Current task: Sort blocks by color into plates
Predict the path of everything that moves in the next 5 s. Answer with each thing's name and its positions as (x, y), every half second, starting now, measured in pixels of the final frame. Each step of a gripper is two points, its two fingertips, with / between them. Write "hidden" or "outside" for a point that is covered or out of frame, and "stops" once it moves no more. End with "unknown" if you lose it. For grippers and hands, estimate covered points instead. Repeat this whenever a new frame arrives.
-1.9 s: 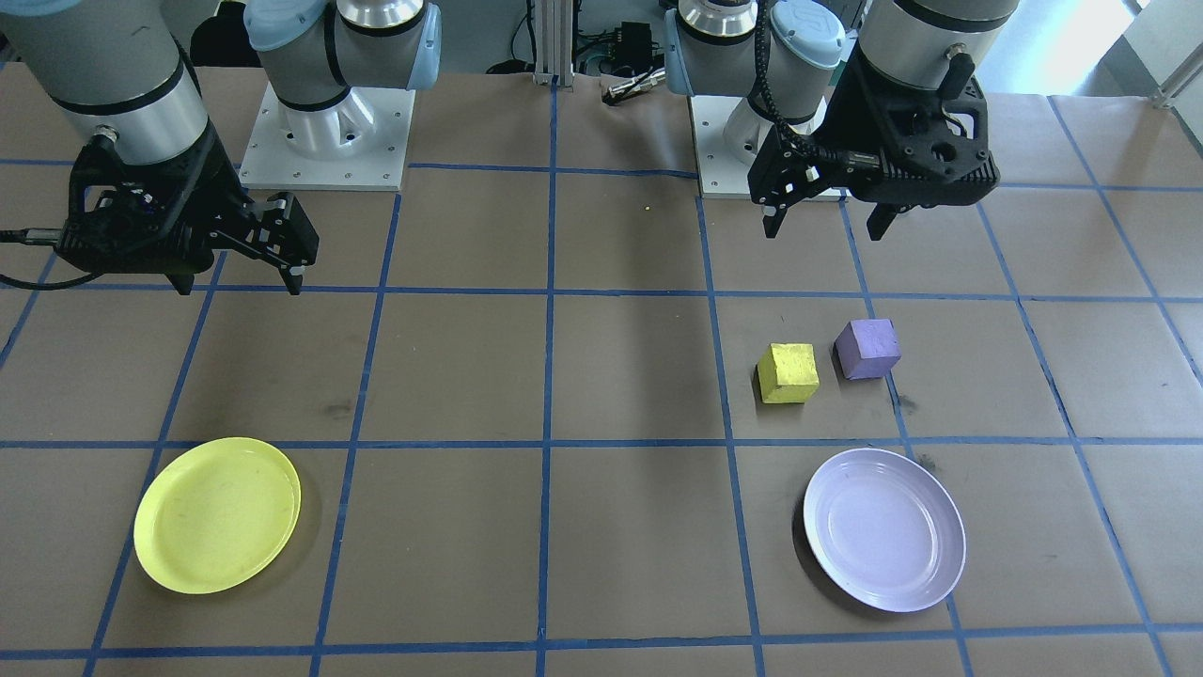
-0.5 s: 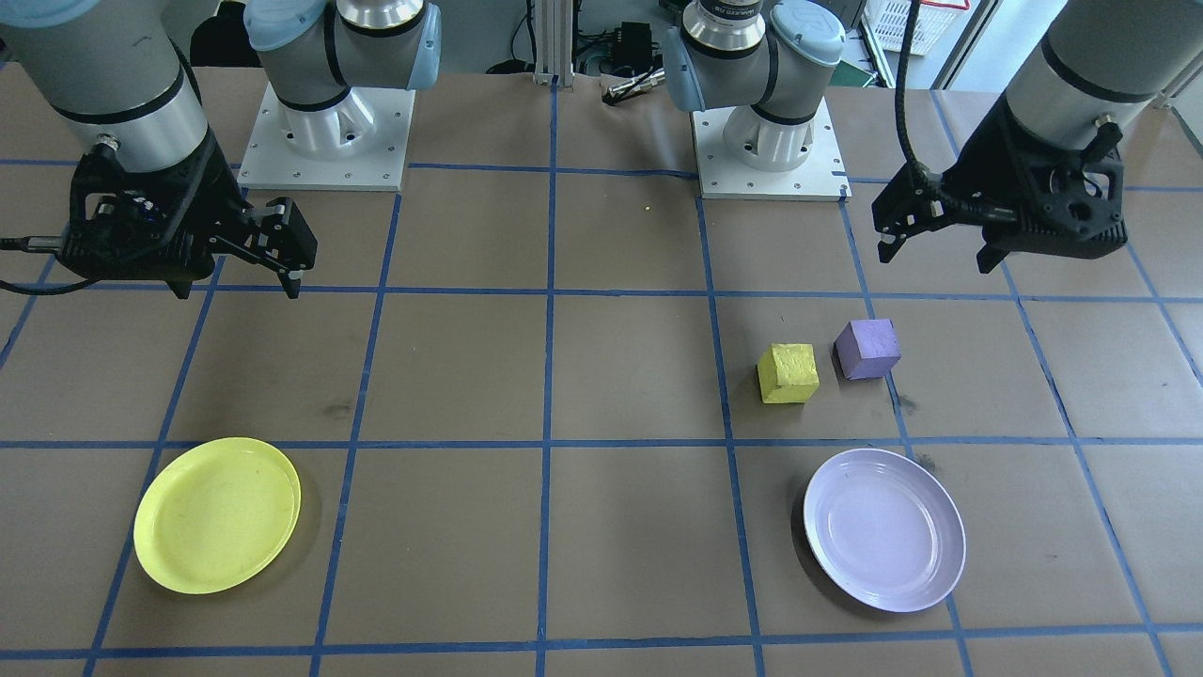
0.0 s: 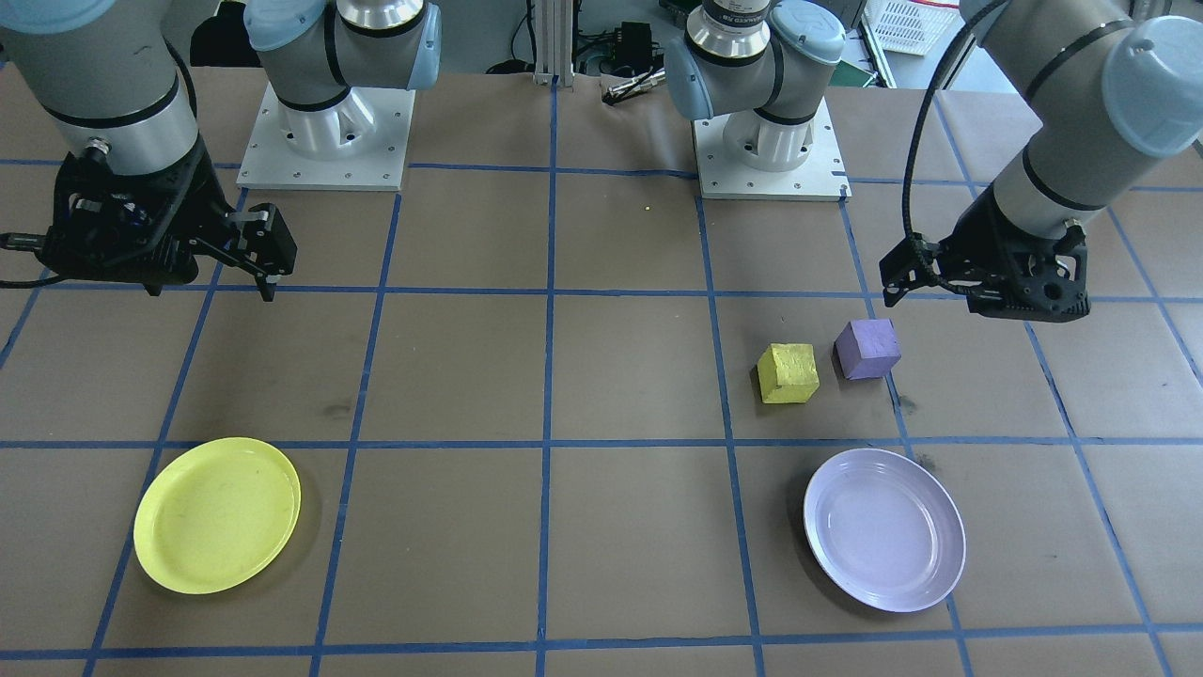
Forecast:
purple block: (867, 348) (867, 348) (867, 348) (867, 348) (867, 348) (870, 347) (875, 344) (881, 341) (888, 377) (896, 440) (903, 503)
robot's left gripper: (971, 306)/(893, 302) (948, 337)/(881, 334) (919, 345)/(857, 343) (921, 348)/(859, 347) (910, 347)/(850, 345) (885, 354)/(860, 353) (873, 353)/(870, 353) (881, 342)/(878, 342) (923, 369)/(919, 368) (938, 453)/(933, 452) (949, 518)/(888, 508)
robot's right gripper: (267, 294)/(163, 289) (255, 293)/(148, 288) (238, 292)/(128, 289) stops

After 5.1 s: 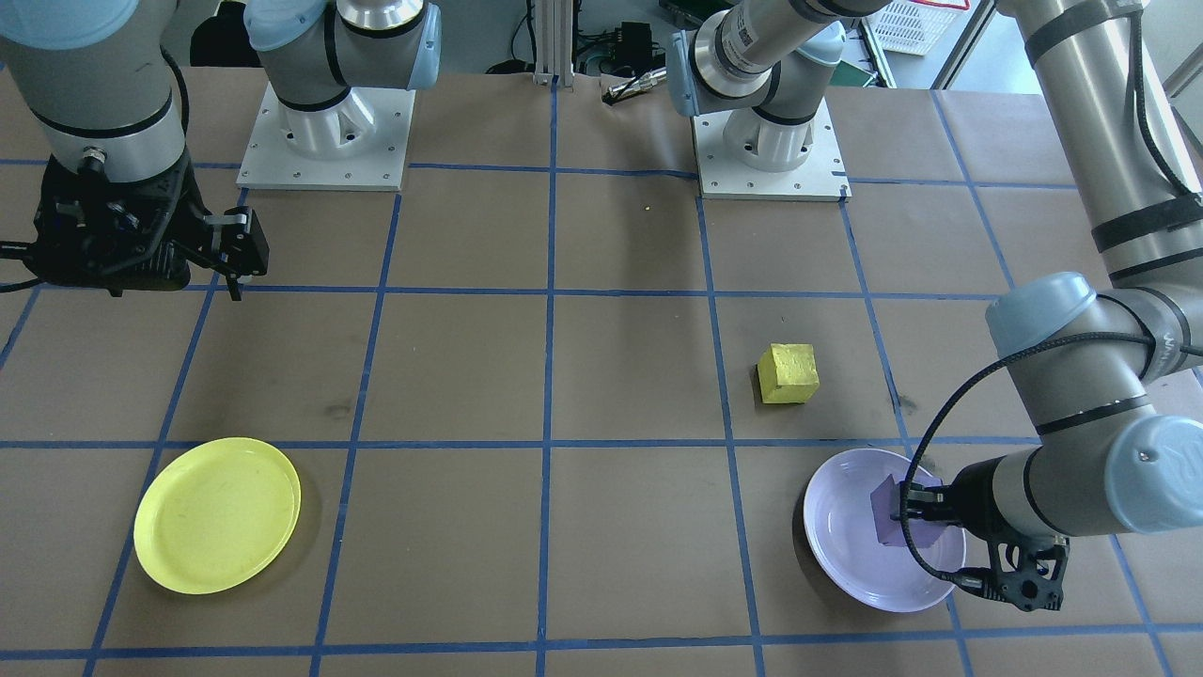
purple block: (904, 512) (900, 531) (896, 550) stops
yellow block: (788, 372) (788, 372) (788, 372) (788, 372) (788, 372) (788, 372) (785, 373) (776, 375) (740, 372) (651, 361) (561, 350)
robot's left gripper: (951, 520)/(885, 509) (962, 530)/(888, 522) (954, 485)/(877, 478) (863, 420)/(797, 398) (836, 390)/(776, 369) (826, 378)/(768, 368) (809, 376)/(764, 368) (792, 381)/(779, 379) (745, 375)/(739, 375) (612, 351)/(605, 350) (536, 334)/(531, 334)
robot's right gripper: (236, 294)/(126, 290) (237, 294)/(127, 289) (237, 294)/(127, 290) (238, 294)/(129, 290) (243, 293)/(134, 289) (320, 285)/(221, 298) stops

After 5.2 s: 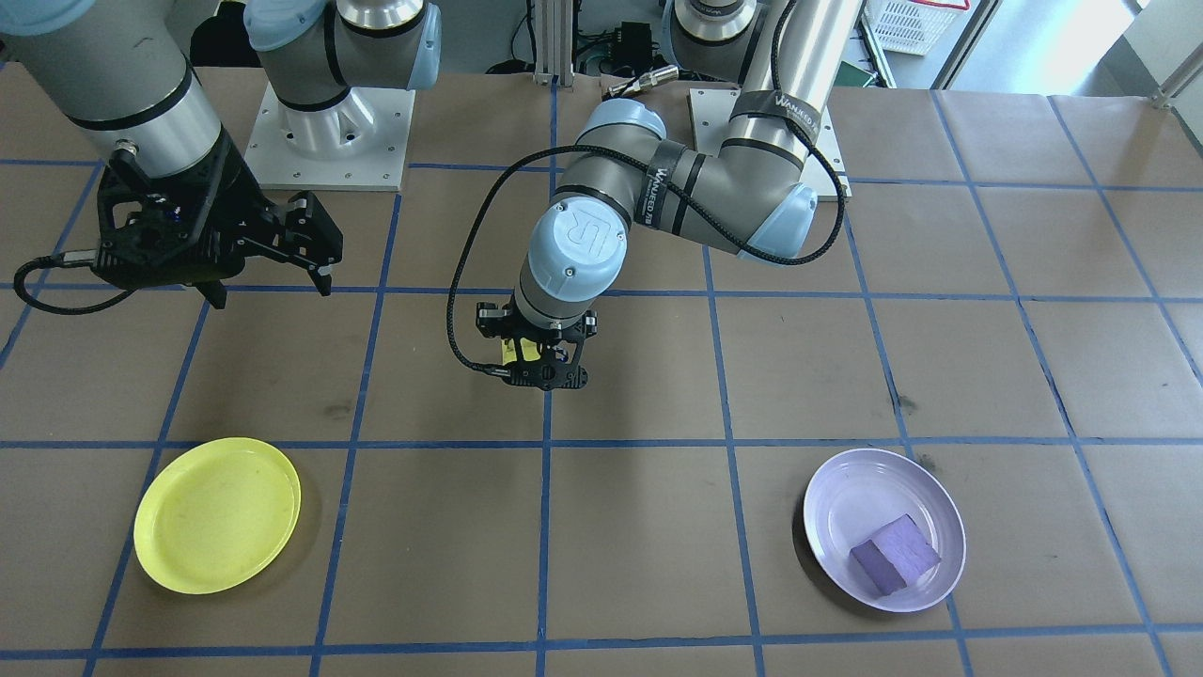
yellow block: (526, 346) (505, 345) (488, 344) stops
robot's left gripper: (526, 340)/(521, 340) (507, 333)/(504, 333) (498, 336)/(474, 335) (514, 334)/(449, 330) (536, 365)/(467, 362) (644, 390)/(573, 376) (794, 384)/(717, 374) (879, 318)/(786, 310) (896, 293)/(799, 286) (898, 286)/(800, 279) (904, 270)/(804, 262)
robot's right gripper: (325, 288)/(227, 301) (324, 288)/(227, 300) (327, 292)/(230, 304) (327, 295)/(231, 307) (327, 297)/(231, 309) (329, 298)/(234, 311) (384, 286)/(299, 302) (430, 285)/(354, 305) (486, 305)/(415, 322) (502, 322)/(435, 339) (505, 326)/(440, 343)

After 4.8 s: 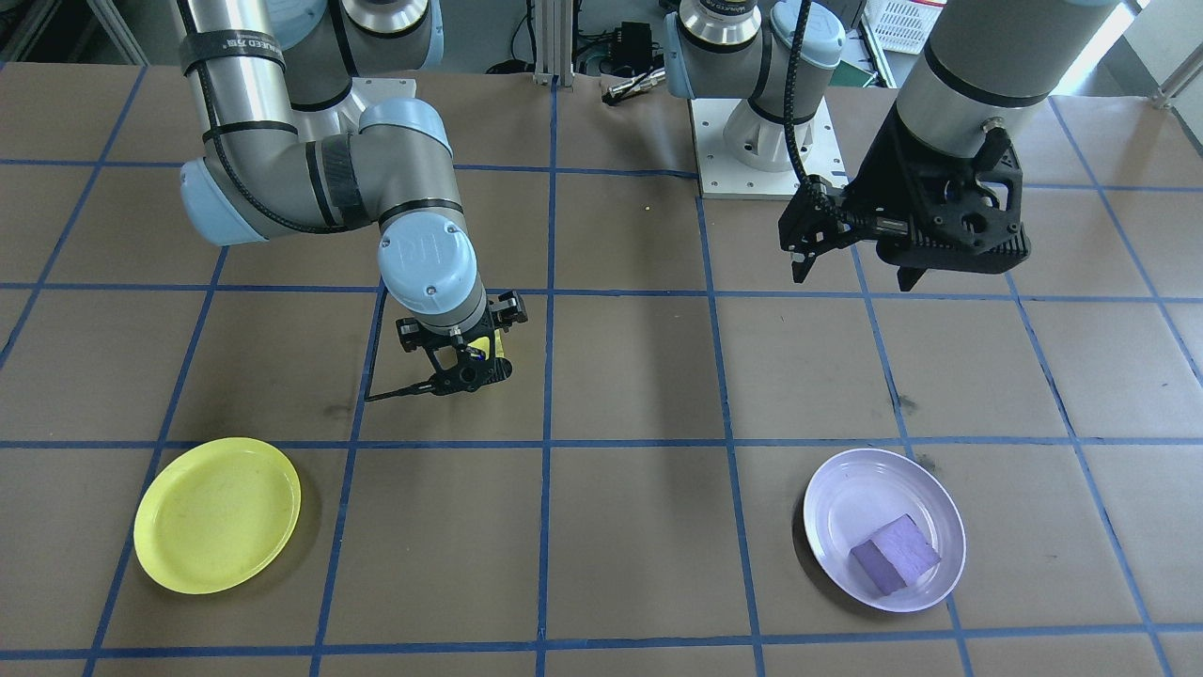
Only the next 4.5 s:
yellow block: (479, 346) (479, 349) (479, 351) (442, 378) (393, 411) (329, 445) (230, 479) (223, 494) (237, 504) (250, 514)
robot's left gripper: (900, 281)/(802, 274) (907, 250)/(806, 242) (917, 241)/(813, 232) (934, 240)/(827, 233) (910, 236)/(805, 223) (904, 212)/(800, 199) (910, 214)/(808, 204) (908, 208)/(807, 199) stops
robot's right gripper: (503, 325)/(438, 342) (505, 326)/(441, 343) (485, 336)/(465, 341) (479, 362)/(479, 362) (455, 387)/(455, 387) (295, 446)/(295, 446) (220, 474)/(216, 475) (259, 484)/(173, 491) (240, 458)/(148, 466) (245, 344)/(144, 353)

